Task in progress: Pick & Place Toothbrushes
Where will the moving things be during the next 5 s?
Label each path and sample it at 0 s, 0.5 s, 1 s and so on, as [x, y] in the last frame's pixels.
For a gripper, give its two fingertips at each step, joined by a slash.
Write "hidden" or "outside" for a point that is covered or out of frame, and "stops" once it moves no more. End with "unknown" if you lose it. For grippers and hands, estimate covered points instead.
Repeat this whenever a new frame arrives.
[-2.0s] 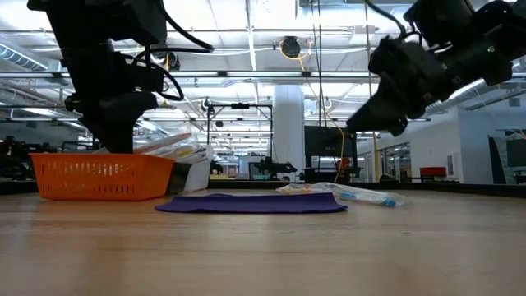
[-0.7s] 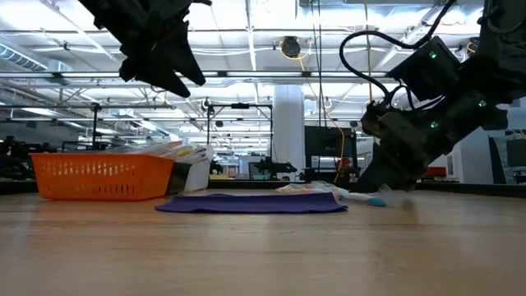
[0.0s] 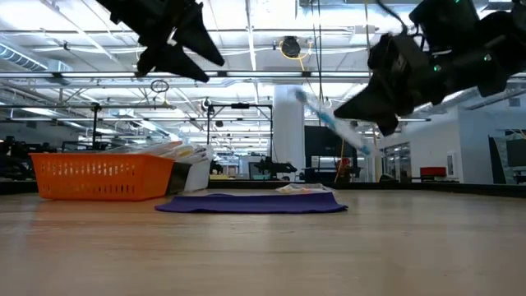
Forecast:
blue wrapped toothbrush: [334, 123] [328, 63] [325, 50] [323, 46] [310, 51] [281, 57] [222, 65] [142, 82] [119, 117] [111, 133] [109, 147]
robot's left gripper: [208, 82]/[223, 67] [238, 58]/[253, 38] [290, 47]/[301, 19] [302, 44]/[310, 15] [305, 33]/[305, 32] [305, 26]/[305, 26] [226, 48]/[226, 48] [149, 65]/[149, 65] [123, 98]/[123, 98] [121, 115]/[121, 115] [121, 127]/[121, 127]
robot's right gripper: [335, 118]/[335, 118] [331, 61]/[331, 61] [325, 33]/[325, 33] [323, 40]/[323, 40] [322, 43]/[322, 43] [323, 53]/[322, 58] [325, 58]/[323, 68] [325, 58]/[323, 67] [325, 58]/[324, 67] [326, 59]/[324, 69] [326, 63]/[325, 72]

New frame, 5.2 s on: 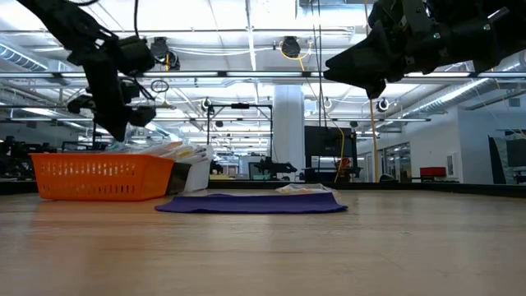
orange wrapped toothbrush: [307, 190] [307, 190] [307, 190] [308, 190] [308, 190] [309, 190] [304, 160] [295, 111] [286, 61] [287, 41] [290, 38]
robot's left gripper: [123, 138]/[123, 138] [126, 140]/[133, 141] [162, 131]/[173, 126] [192, 109]/[200, 100] [194, 105]/[203, 96] [194, 104]/[203, 96] [194, 104]/[203, 96] [201, 94]/[209, 84] [234, 55]/[239, 39] [266, 29]/[269, 10] [271, 25]/[271, 24]
robot's right gripper: [327, 66]/[325, 74] [328, 71]/[326, 79] [331, 121]/[333, 127] [311, 173]/[317, 177] [302, 190]/[309, 191] [306, 179]/[311, 179] [319, 195]/[323, 195] [304, 154]/[304, 154] [291, 52]/[291, 52] [291, 40]/[291, 40] [292, 36]/[292, 36]

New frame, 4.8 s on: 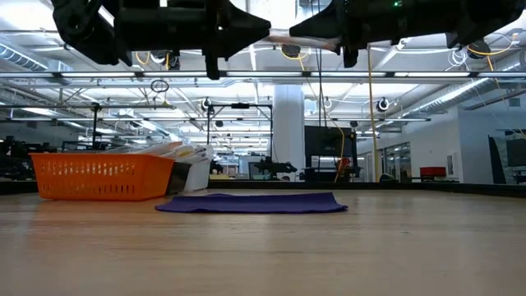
orange wrapped toothbrush: [289, 39] [291, 36] [291, 29] [279, 39] [223, 60] [166, 80] [127, 101] [115, 125] [131, 152] stops
robot's left gripper: [270, 30]/[271, 23] [270, 29]/[272, 22] [270, 34]/[273, 17] [268, 24]/[270, 17] [266, 20]/[266, 20] [185, 54]/[185, 54] [144, 83]/[144, 83] [140, 113]/[140, 113] [139, 126]/[142, 127] [162, 100]/[168, 100] [143, 125]/[147, 120]
robot's right gripper: [292, 33]/[292, 33] [292, 30]/[292, 30] [293, 23]/[293, 23] [292, 34]/[292, 34] [294, 51]/[295, 54] [300, 70]/[303, 76] [301, 72]/[304, 78] [303, 79]/[306, 84] [304, 81]/[307, 85] [345, 75]/[345, 80] [389, 69]/[387, 75]

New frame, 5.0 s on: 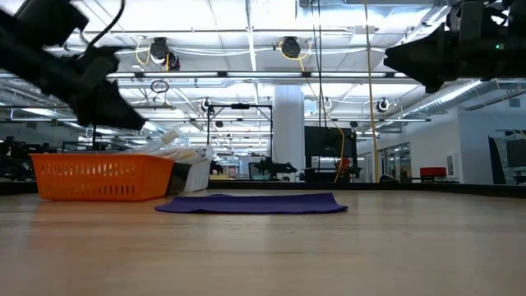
robot's left gripper: [143, 125]/[147, 120] [137, 134]/[142, 130] stops
robot's right gripper: [389, 69]/[387, 75] [393, 68]/[391, 73] [395, 64]/[393, 69] [412, 28]/[409, 37] [418, 20]/[416, 30] stops

